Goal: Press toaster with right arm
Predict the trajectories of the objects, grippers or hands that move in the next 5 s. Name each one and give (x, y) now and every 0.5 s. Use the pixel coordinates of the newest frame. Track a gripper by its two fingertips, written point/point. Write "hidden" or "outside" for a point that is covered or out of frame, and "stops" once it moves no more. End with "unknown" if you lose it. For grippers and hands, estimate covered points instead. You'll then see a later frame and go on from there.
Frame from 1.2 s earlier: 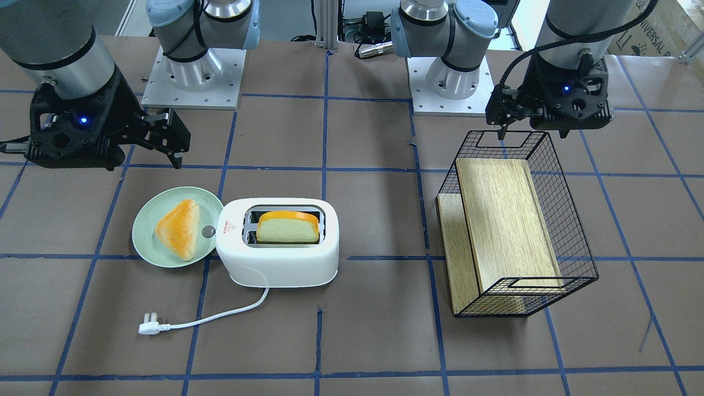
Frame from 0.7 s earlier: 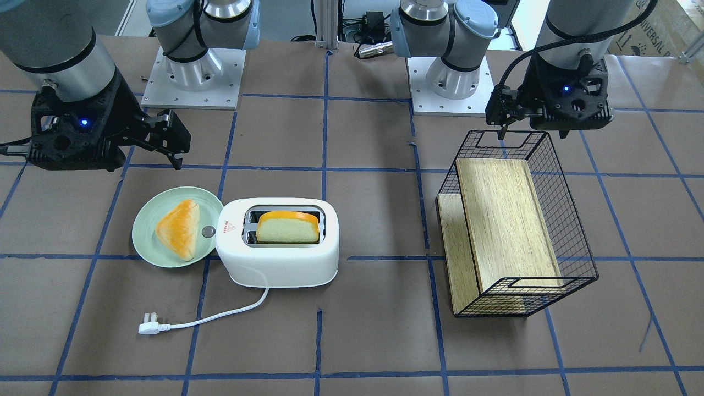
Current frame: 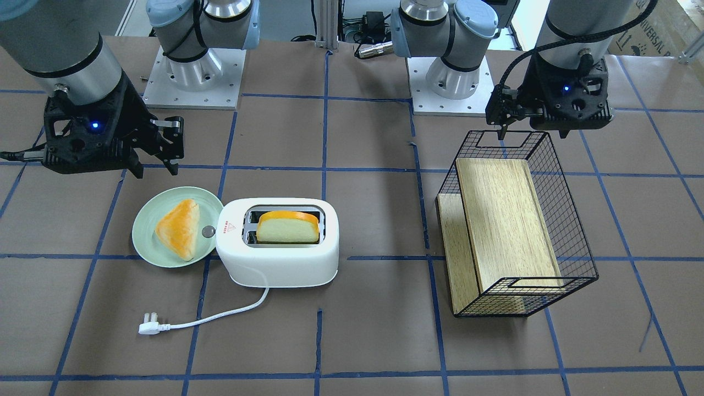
left gripper: (140, 176)/(174, 173) (156, 182)/(171, 179) (170, 195)/(175, 194) (185, 212)/(190, 211) (198, 221)/(202, 220) (203, 227)/(208, 226) (205, 233)/(209, 232) (206, 240)/(210, 239) (206, 242)/(211, 240) (205, 238)/(210, 237) (205, 235)/(209, 234)

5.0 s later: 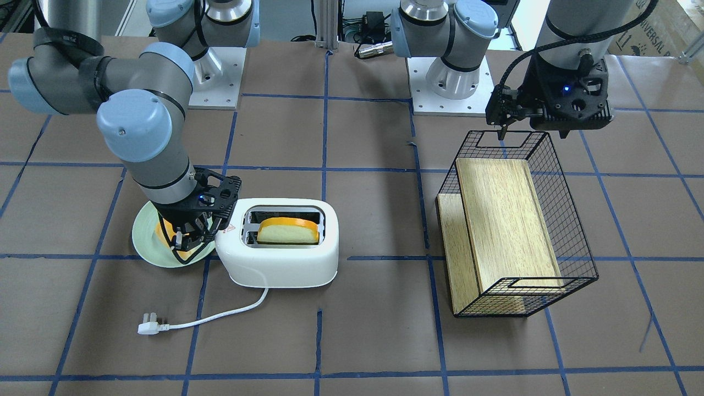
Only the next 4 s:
left gripper: (205, 235)/(209, 234) (188, 213)/(193, 212) (171, 198)/(177, 197) (152, 185)/(163, 184) (120, 169)/(154, 172) (106, 163)/(156, 168) (104, 165)/(168, 170) (104, 168)/(170, 173) (104, 171)/(171, 176)

